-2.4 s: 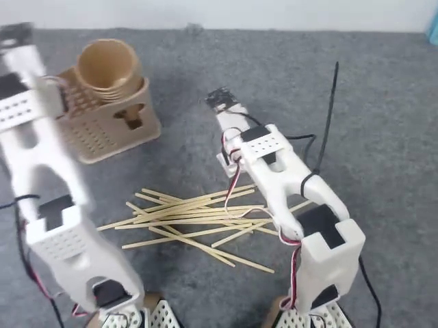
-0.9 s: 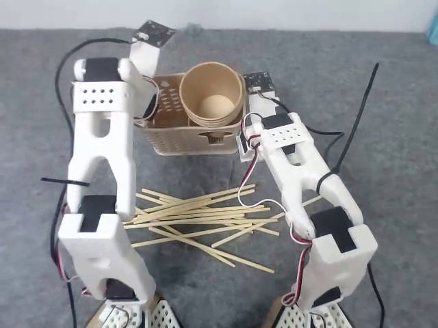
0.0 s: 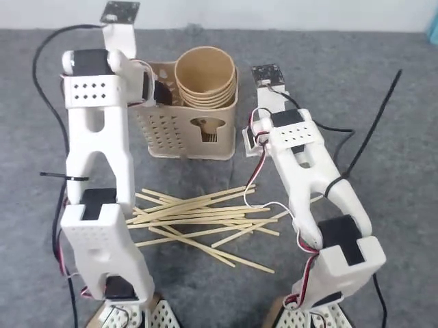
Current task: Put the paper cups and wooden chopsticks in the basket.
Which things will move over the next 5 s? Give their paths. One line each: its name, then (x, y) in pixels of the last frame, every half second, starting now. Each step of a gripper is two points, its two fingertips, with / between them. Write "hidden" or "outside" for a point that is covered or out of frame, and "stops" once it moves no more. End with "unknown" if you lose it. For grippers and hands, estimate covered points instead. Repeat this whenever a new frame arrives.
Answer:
wooden chopstick: (180, 234) (180, 234) (180, 234) (180, 234) (180, 234) (180, 234) (180, 234) (180, 234) (180, 236) (180, 230) (182, 172)
wooden chopstick: (147, 217) (147, 217) (147, 217) (147, 217) (147, 217) (147, 217) (147, 217) (147, 217) (148, 215) (149, 211) (150, 206)
wooden chopstick: (267, 221) (267, 221) (267, 221) (267, 221) (267, 221) (267, 221) (267, 221) (267, 221) (268, 230) (269, 244) (271, 241)
wooden chopstick: (187, 236) (187, 236) (187, 236) (187, 236) (187, 236) (187, 236) (187, 236) (187, 236) (187, 246) (188, 263) (191, 256)
wooden chopstick: (211, 250) (211, 250) (211, 250) (211, 250) (211, 250) (211, 250) (211, 250) (211, 250) (210, 257) (209, 269) (210, 266)
left gripper: (125, 109)/(172, 102) (118, 112)/(172, 106) (107, 104)/(166, 98) (92, 87)/(154, 78) (61, 118)/(118, 97) (23, 193)/(61, 166) (1, 217)/(13, 189) outside outside outside outside
right gripper: (262, 139)/(270, 138) (261, 140)/(269, 138) (261, 140)/(268, 139) (261, 140)/(268, 139) (263, 138)/(271, 137) (225, 185)/(238, 176) (201, 218)/(216, 203) (187, 233)/(201, 211) (179, 239)/(189, 221) (179, 231)/(183, 224) (175, 172)/(181, 165)

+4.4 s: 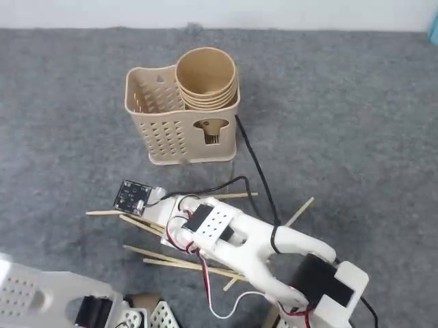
wooden chopstick: (179, 238) (182, 180) (184, 135) (183, 152) (173, 208) (188, 223) (191, 223) (192, 221) (181, 181) (163, 118) (146, 55)
wooden chopstick: (188, 264) (191, 257) (193, 253) (193, 255) stops
left gripper: outside outside (0, 249)/(23, 222) (0, 236)/(12, 209) outside outside outside outside outside outside outside
right gripper: (179, 239)/(183, 232) (175, 180)/(181, 173) (174, 134)/(181, 128) (178, 152)/(185, 148) (167, 207)/(172, 202) (182, 222)/(187, 217) (182, 219)/(187, 213) (182, 215)/(187, 210) (172, 174)/(177, 169) (156, 108)/(161, 104) (139, 42)/(144, 38)

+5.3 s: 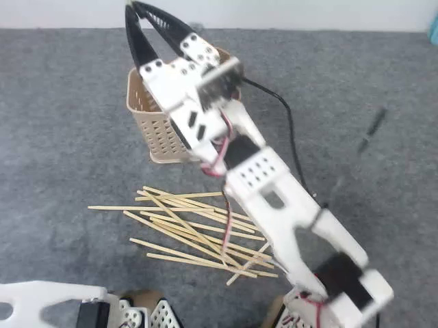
wooden chopstick: (140, 29) (146, 38) (144, 101) (145, 108) (146, 113) stops
wooden chopstick: (151, 208) (151, 208) (151, 208) (151, 208) (151, 208) (151, 208) (151, 209) (143, 207) (119, 193) (60, 126) (71, 84)
left gripper: outside outside outside outside (12, 193)/(28, 166) (66, 201)/(104, 182) (84, 209)/(110, 199) (79, 198)/(84, 195) (58, 165)/(62, 162) (11, 97)/(13, 95) (0, 35)/(2, 34)
right gripper: (128, 5)/(133, 2) (134, 6)/(140, 4) (142, 12)/(162, 3) (194, 110)/(214, 101) (238, 195)/(256, 186) (246, 223)/(264, 214) (250, 220)/(268, 212) stops

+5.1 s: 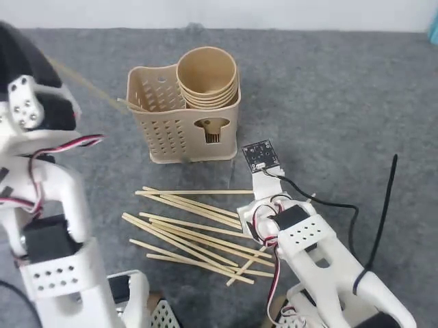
wooden chopstick: (146, 113) (146, 113) (145, 94) (145, 96) (148, 107) (149, 113) (151, 113) (154, 113) stops
wooden chopstick: (77, 77) (107, 113) (126, 139) (134, 161) (134, 161) (134, 161) (134, 161) (134, 161) (134, 161) (124, 156) (93, 147)
left gripper: (0, 23)/(3, 22) (24, 7)/(30, 6) (41, 1)/(53, 1) (23, 21)/(34, 18) (68, 105)/(100, 94) (99, 159)/(139, 146) (108, 163)/(138, 157) (118, 163)/(137, 160) (127, 164)/(136, 164) (120, 159)/(126, 159) (88, 149)/(94, 148)

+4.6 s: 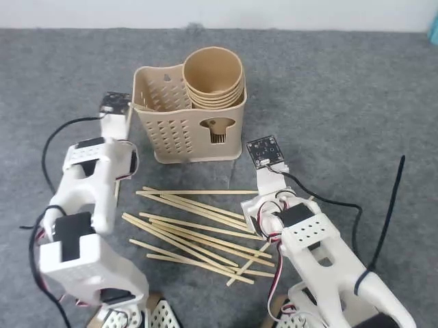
wooden chopstick: (122, 154) (85, 145) (49, 137) (44, 120) (84, 93) (124, 66) (149, 75) (151, 113) stops
left gripper: (118, 159)/(125, 159) (81, 147)/(87, 145) (44, 135)/(49, 132) (37, 116)/(43, 113) (77, 86)/(83, 84) (117, 56)/(123, 55) (139, 41)/(157, 40) (125, 51)/(166, 48) (71, 69)/(121, 59) (28, 127)/(73, 104) (50, 200)/(86, 173)

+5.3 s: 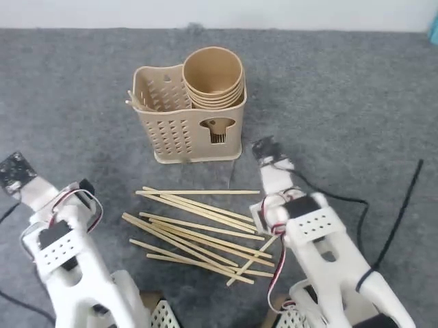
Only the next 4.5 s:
wooden chopstick: (272, 239) (272, 239) (276, 244) (281, 249) (293, 212) (318, 140) (261, 109) (203, 77) (178, 89) (177, 109)
right gripper: (262, 216)/(281, 208) (301, 197)/(322, 197) (305, 195)/(319, 196) (309, 193)/(315, 195) (327, 160)/(333, 163) (361, 81)/(366, 79) (293, 47)/(299, 46) (225, 13)/(232, 13) (189, 15)/(205, 13) (192, 41)/(216, 36)

